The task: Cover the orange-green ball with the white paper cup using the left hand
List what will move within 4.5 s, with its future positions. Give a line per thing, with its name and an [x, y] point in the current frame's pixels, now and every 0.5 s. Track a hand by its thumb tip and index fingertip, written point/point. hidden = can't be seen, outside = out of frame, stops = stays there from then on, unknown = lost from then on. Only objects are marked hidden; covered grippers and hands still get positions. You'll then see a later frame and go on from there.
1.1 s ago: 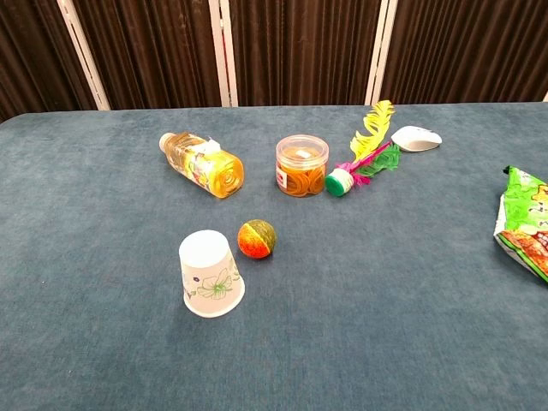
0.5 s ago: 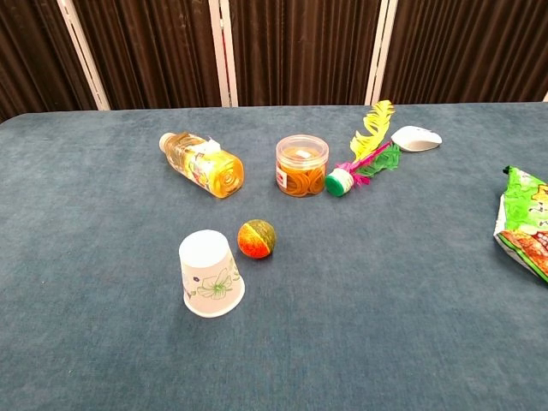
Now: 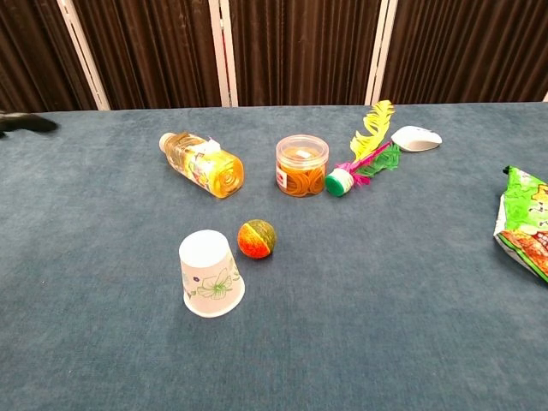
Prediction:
white paper cup: [211, 274] [211, 274] [211, 274] [211, 274] [215, 271] [227, 254] [252, 212] [253, 219] [252, 232] [254, 234]
left robot hand: [0, 254]/[57, 127] [115, 263]/[186, 151] [179, 273]/[238, 183] [210, 280]/[256, 211] [216, 271]/[257, 208] [227, 253]/[265, 192] [255, 207]/[288, 149] [256, 214]/[285, 160] [228, 226]/[262, 154] [101, 212]/[140, 108]

